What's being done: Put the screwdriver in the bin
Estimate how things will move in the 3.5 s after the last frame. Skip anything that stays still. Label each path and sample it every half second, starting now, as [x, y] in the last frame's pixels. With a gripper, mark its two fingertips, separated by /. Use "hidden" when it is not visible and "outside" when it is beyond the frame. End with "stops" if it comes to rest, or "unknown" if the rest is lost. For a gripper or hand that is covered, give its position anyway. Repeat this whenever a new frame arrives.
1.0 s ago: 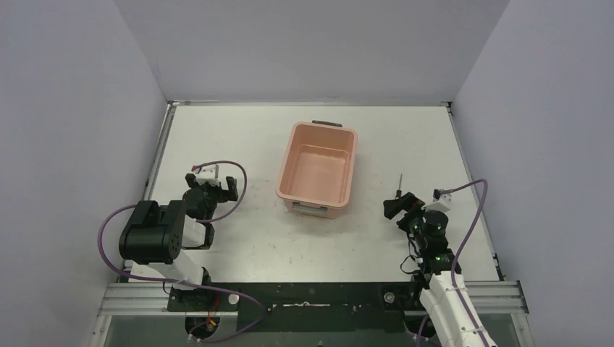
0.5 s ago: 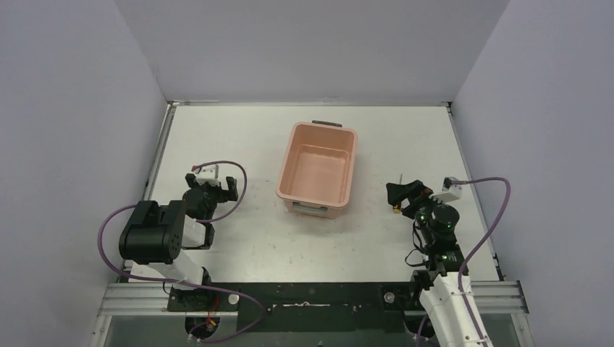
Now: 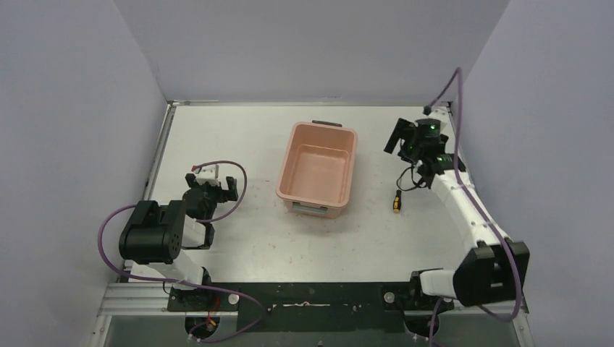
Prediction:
black and yellow screwdriver: [398, 194] [398, 194] [404, 161] [378, 123] [314, 150] [320, 181] stops
right gripper: [387, 150]/[409, 158] [392, 198]/[402, 199] [398, 166]/[408, 168] [373, 129]/[382, 131] [309, 156]/[319, 156] [316, 187]/[326, 186] [302, 172]/[334, 172] [329, 136]/[354, 141]

